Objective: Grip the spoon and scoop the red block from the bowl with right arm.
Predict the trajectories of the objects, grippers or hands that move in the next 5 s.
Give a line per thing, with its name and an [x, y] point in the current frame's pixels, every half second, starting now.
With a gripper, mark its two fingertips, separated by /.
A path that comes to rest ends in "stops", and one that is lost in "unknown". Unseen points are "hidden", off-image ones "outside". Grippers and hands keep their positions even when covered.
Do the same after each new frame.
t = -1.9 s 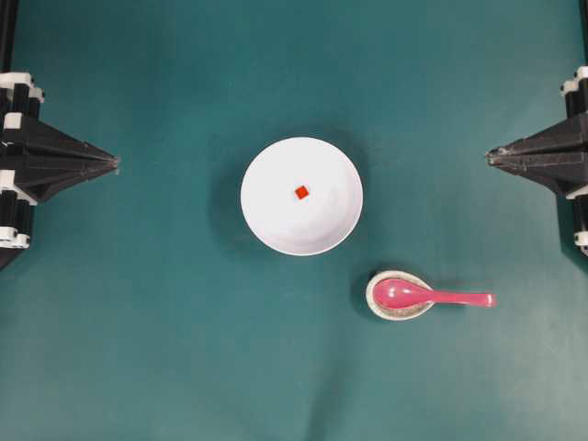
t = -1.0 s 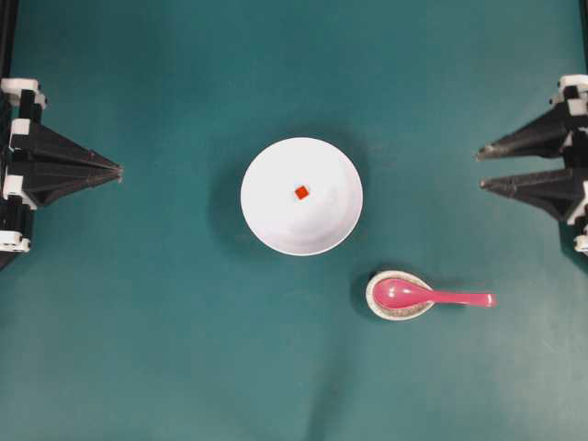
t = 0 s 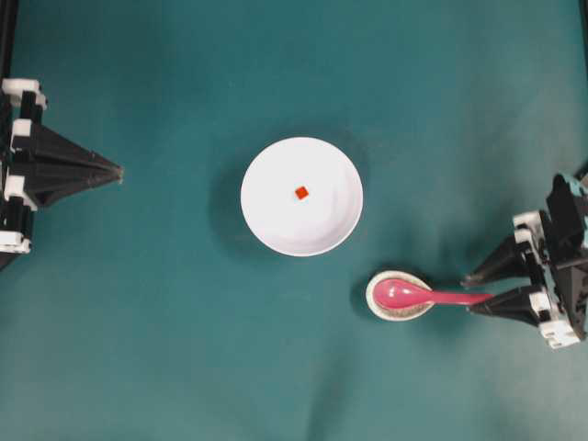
pink spoon: [428, 295] [427, 295] [426, 295] [426, 295] [426, 295] [426, 297] [426, 295] [422, 288] [419, 282] [403, 262] [380, 234]
robot's right gripper: [479, 321]/[469, 274] [480, 332]/[470, 284] [471, 324]/[463, 274] [465, 322]/[458, 273] [466, 317]/[460, 268] [466, 318]/[461, 277] [466, 315]/[461, 281] [466, 315]/[461, 283] [465, 311]/[459, 278] [451, 282]/[447, 247] [426, 255]/[422, 217]

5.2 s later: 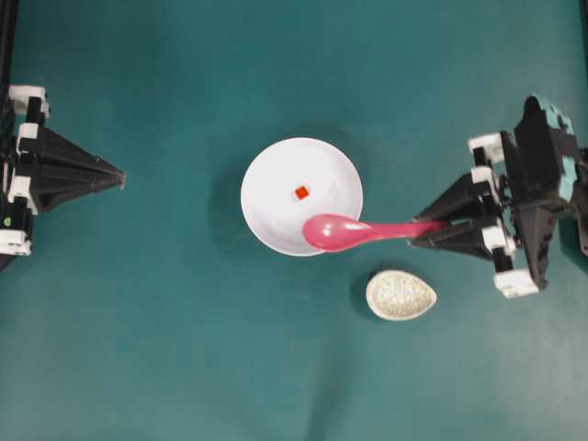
pink spoon: [370, 232] [343, 193] [328, 173] [325, 169] [341, 195] [341, 201] [341, 199] [316, 191] [302, 195] [293, 200] [291, 200]
small red block: [301, 192] hidden hidden [301, 192] [301, 192] [301, 192] [301, 192] [275, 192] [265, 196] [262, 198] [258, 197]
robot's right gripper: [417, 251]/[412, 212] [390, 194]/[388, 156] [363, 184]/[365, 154] [365, 183]/[378, 158] [375, 214]/[386, 187] [372, 219]/[383, 192] [368, 219]/[378, 192] [339, 212]/[350, 185] [329, 219]/[339, 191] [320, 225]/[330, 197] [321, 227]/[331, 199]

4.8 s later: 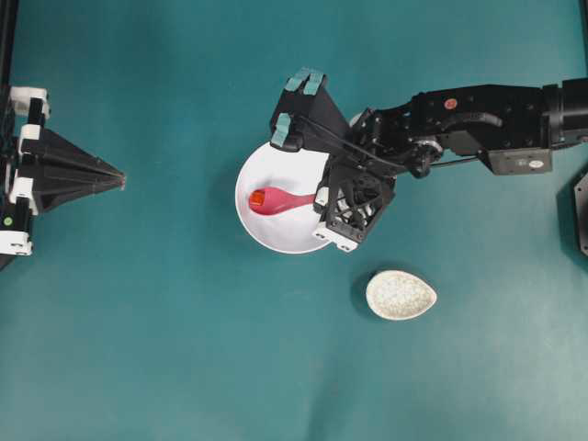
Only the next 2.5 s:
pink spoon: [289, 200] [293, 200] [301, 187] [316, 169] [332, 153] [337, 148]
small red block: [257, 198] [260, 196] [267, 182] [282, 163] [299, 146] [303, 141]
robot's right gripper: [317, 225]/[327, 197] [320, 223]/[329, 194] [335, 216]/[344, 187] [359, 196]/[366, 165] [389, 181]/[393, 147] [392, 180]/[396, 146]

